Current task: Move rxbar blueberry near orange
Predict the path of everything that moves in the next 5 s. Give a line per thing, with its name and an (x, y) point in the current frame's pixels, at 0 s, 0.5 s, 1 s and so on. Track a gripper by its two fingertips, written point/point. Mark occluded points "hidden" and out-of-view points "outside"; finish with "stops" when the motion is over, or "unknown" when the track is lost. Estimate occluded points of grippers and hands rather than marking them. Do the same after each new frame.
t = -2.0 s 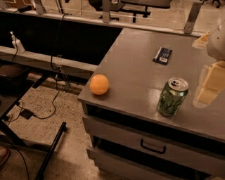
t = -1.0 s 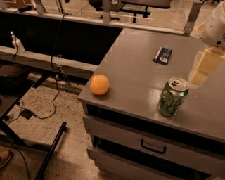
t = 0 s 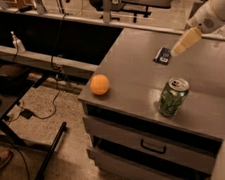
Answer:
dark blue rxbar blueberry snack bar: (163, 56) (163, 56) (163, 56) (163, 56) (162, 57) (162, 58) (162, 60) stops
robot gripper with yellow fingers: (173, 54)/(186, 25) (164, 57)/(180, 32) (160, 61)/(175, 36) (156, 65)/(170, 39) (155, 67)/(165, 43) (154, 66)/(161, 48) (153, 65)/(158, 51) stops

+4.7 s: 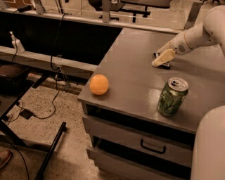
robot gripper with yellow fingers: (153, 65)/(157, 52) (153, 65)/(157, 52) (153, 65)/(157, 52) (153, 65)/(157, 52) (153, 64)/(157, 52) (153, 64)/(159, 49) (154, 62)/(165, 40) (156, 57)/(170, 29) (156, 55)/(170, 26) (157, 59)/(171, 33) (158, 61)/(170, 40)

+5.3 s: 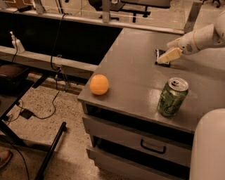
dark blue rxbar blueberry snack bar: (163, 58) (164, 56) (163, 54) (158, 52) (150, 50) (144, 56) (138, 70) (134, 73) (130, 72) (127, 73) (125, 77)
robot gripper with yellow fingers: (158, 62)/(167, 45) (159, 59)/(165, 47) (159, 56)/(163, 46) (155, 54)/(157, 44) (146, 52)/(148, 41) (141, 59)/(142, 48) (135, 73)/(135, 62) (131, 77)/(130, 65) (128, 76)/(127, 63) (125, 77)/(123, 64) (122, 82)/(121, 68)

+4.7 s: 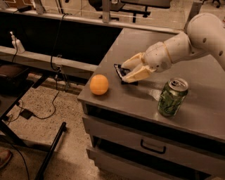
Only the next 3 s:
dark blue rxbar blueberry snack bar: (126, 75) (124, 78) (123, 81) (124, 84) stops
robot gripper with yellow fingers: (123, 79)/(122, 66) (122, 83)/(120, 70) (121, 85)/(119, 72) (124, 91)/(118, 69) (129, 95)/(122, 63) (136, 90)/(130, 50) (143, 74)/(143, 30)

